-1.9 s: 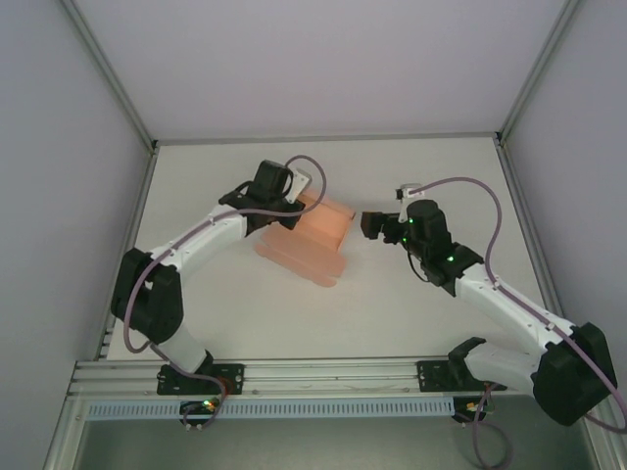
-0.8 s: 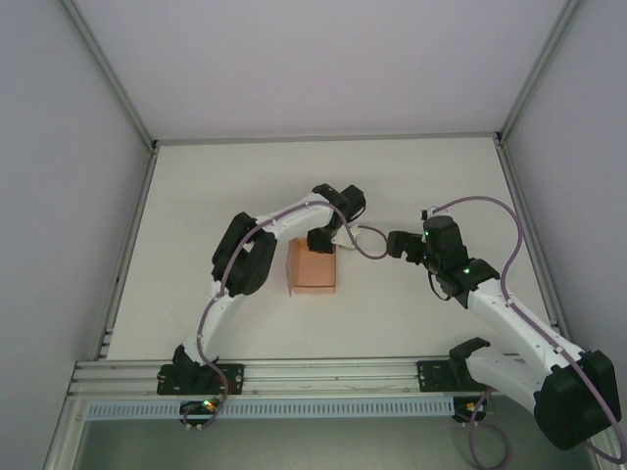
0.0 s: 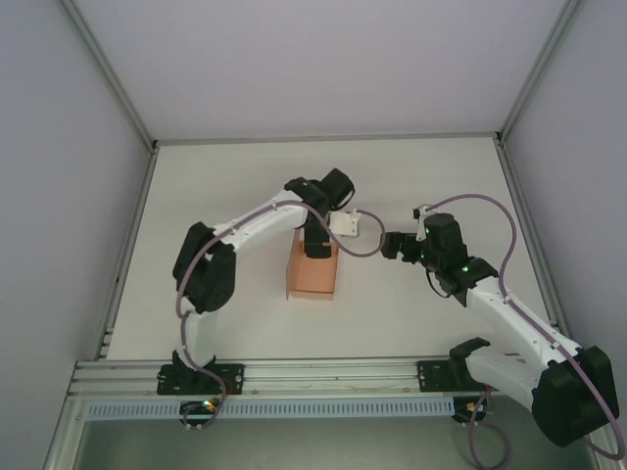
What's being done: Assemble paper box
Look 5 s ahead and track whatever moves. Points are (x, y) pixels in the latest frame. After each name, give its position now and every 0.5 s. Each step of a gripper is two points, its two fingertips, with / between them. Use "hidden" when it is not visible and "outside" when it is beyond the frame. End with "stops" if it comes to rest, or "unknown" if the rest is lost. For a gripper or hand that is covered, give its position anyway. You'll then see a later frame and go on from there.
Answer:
salmon-pink paper box: (312, 266) (312, 266) (312, 266) (306, 258) (327, 241) (333, 244) (333, 244) (332, 240) (330, 231) (330, 222) (334, 218)
robot's left gripper: (323, 214)/(325, 248) (244, 162)/(279, 170) (196, 227)/(228, 212) (196, 227)/(228, 212) (205, 219)/(238, 206) (247, 203)/(279, 209) (292, 203)/(306, 224) (300, 223)/(301, 223) (302, 197)/(303, 197) (311, 198)/(311, 198) (314, 199)/(314, 199)
robot's right gripper: (386, 234)/(420, 234) (350, 225)/(377, 210) (312, 249)/(323, 225) (322, 243)/(324, 240) (356, 253)/(359, 253) (349, 246)/(381, 242) (350, 214)/(369, 187) (359, 220)/(360, 215) (357, 204)/(358, 204) (361, 201)/(361, 201) (360, 197)/(361, 197)

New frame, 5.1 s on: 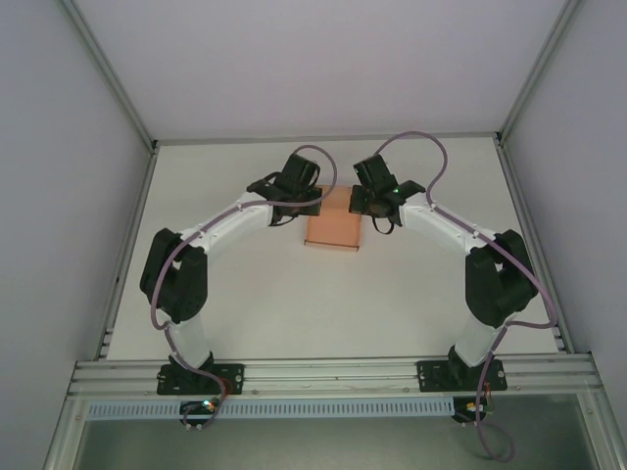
salmon-pink paper box: (334, 217) (334, 225) (333, 241) (322, 234) (317, 242) (317, 242) (317, 241) (317, 239) (316, 237) (315, 236) (331, 231)
robot's left gripper: (314, 199)/(314, 199) (314, 217)/(314, 217) (298, 236)/(322, 239) (272, 225)/(302, 219) (265, 213)/(294, 204) (272, 226)/(296, 217) (294, 233)/(301, 229) (292, 231)/(296, 229) (289, 231)/(292, 229) (282, 232)/(293, 226) (329, 208)/(346, 242)
robot's right gripper: (360, 197)/(361, 197) (359, 215)/(359, 215) (358, 229)/(358, 229) (351, 234)/(352, 234) (345, 237)/(346, 237) (343, 238)/(344, 238) (341, 252)/(356, 244) (342, 246)/(374, 232) (329, 216)/(356, 218) (318, 227)/(329, 232) (347, 218)/(354, 227)

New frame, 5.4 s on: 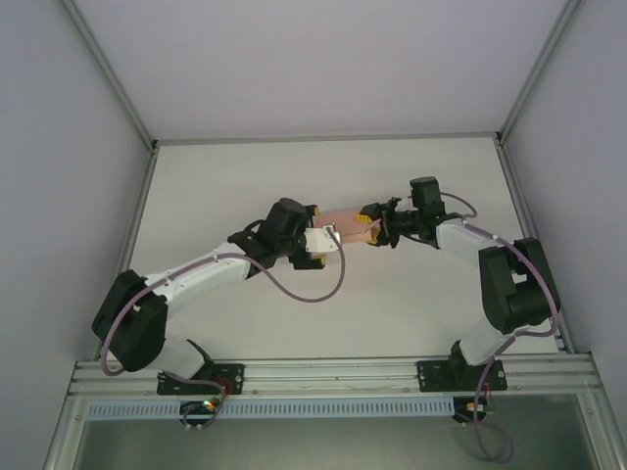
salmon-pink paper box: (344, 227) (345, 224) (338, 224) (330, 225) (326, 230) (324, 237) (321, 244) stops
robot's left gripper: (320, 214)/(326, 251) (322, 213)/(327, 240) (324, 217)/(327, 232) (309, 228)/(311, 242) (304, 242)/(306, 253) (304, 249)/(304, 260) (304, 248)/(305, 259) (307, 245)/(309, 256) (308, 244)/(311, 255) (309, 240)/(313, 254) (313, 228)/(321, 260)
robot's right gripper: (355, 218)/(358, 230) (351, 216)/(354, 231) (349, 211)/(353, 233) (377, 185)/(390, 213) (363, 222)/(385, 205) (344, 233)/(354, 218) (347, 231)/(347, 231) (347, 227)/(347, 227) (348, 229)/(348, 229) stops

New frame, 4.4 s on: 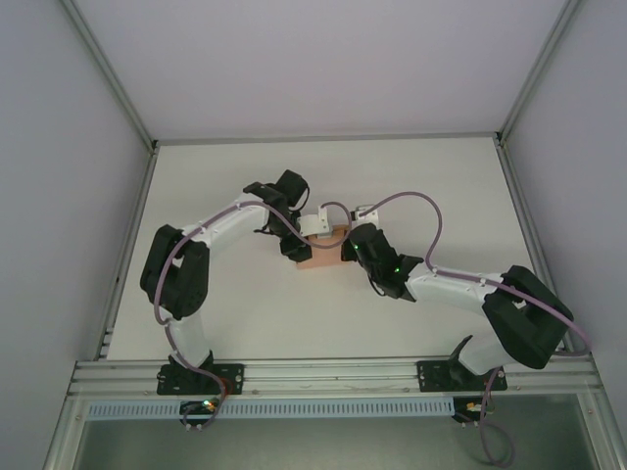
robot's left gripper: (309, 241)/(312, 254) (314, 228)/(321, 259) (278, 213)/(293, 229) (272, 226)/(284, 237) (279, 229)/(286, 237) (289, 234)/(289, 235) (290, 234)/(290, 234) (289, 236)/(289, 236) (291, 237)/(291, 237) (291, 245)/(291, 245) (292, 243)/(292, 243)
robot's right gripper: (349, 230)/(349, 230) (346, 233)/(346, 233) (346, 233)/(346, 233) (345, 233)/(345, 233) (343, 234)/(343, 234) (345, 234)/(345, 234) (347, 238)/(347, 238) (345, 239)/(345, 239) (345, 239)/(345, 239) (342, 243)/(349, 242) (327, 228)/(361, 222)

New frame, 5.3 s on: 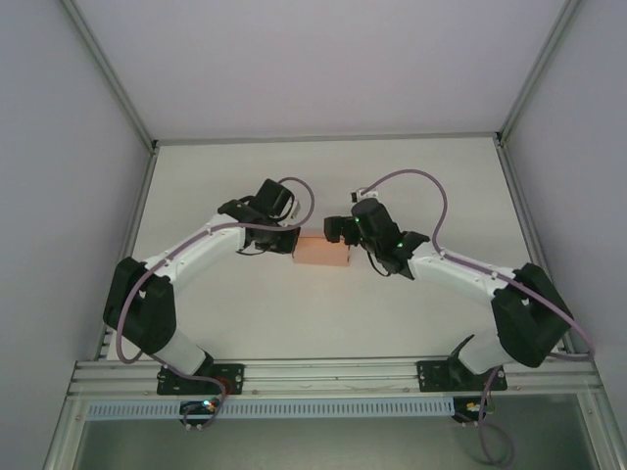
salmon-pink paper box: (321, 248) (325, 248) (324, 248) (323, 249) (326, 247) (329, 244) (333, 242) (334, 243) (342, 248) stops
robot's left gripper: (294, 243)/(294, 243) (291, 246)/(301, 248) (276, 229)/(297, 229) (291, 238)/(303, 236) (301, 237)/(301, 237) (304, 236)/(307, 236) (305, 234)/(312, 233) (300, 229)/(314, 227) (292, 231)/(321, 231) (290, 228)/(318, 228) (266, 234)/(295, 230)
robot's right gripper: (331, 219)/(365, 216) (337, 229)/(359, 230) (337, 230)/(356, 231) (336, 232)/(355, 233) (342, 234)/(353, 234) (349, 230)/(355, 230) (353, 228)/(359, 228) (349, 226)/(361, 226) (339, 221)/(367, 220) (342, 222)/(371, 215) (335, 241)/(347, 211)

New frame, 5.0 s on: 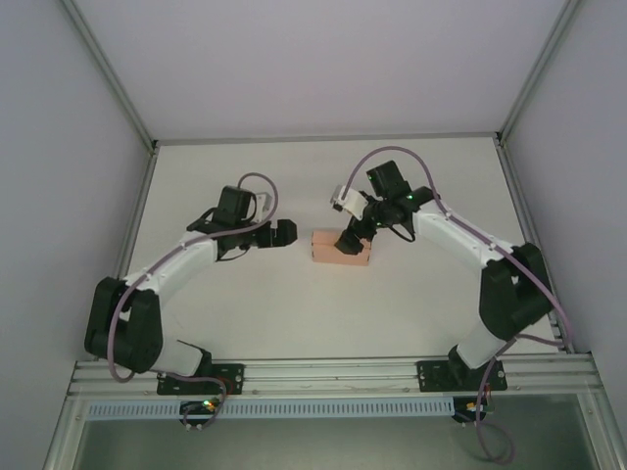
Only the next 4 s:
salmon-pink paper box: (342, 248) (340, 243) (337, 237) (333, 230) stops
robot's left gripper: (267, 233)/(295, 230) (249, 239)/(280, 235) (241, 242)/(272, 237) (240, 243)/(271, 239) (239, 243)/(270, 239) (233, 237)/(265, 232) (169, 236)/(200, 223) (177, 228)/(211, 221) unknown
robot's right gripper: (335, 240)/(347, 210) (344, 257)/(345, 231) (338, 242)/(339, 229) (336, 228)/(336, 213) (337, 251)/(335, 218) (340, 236)/(353, 201) (413, 224)/(448, 219) (416, 216)/(450, 214) unknown

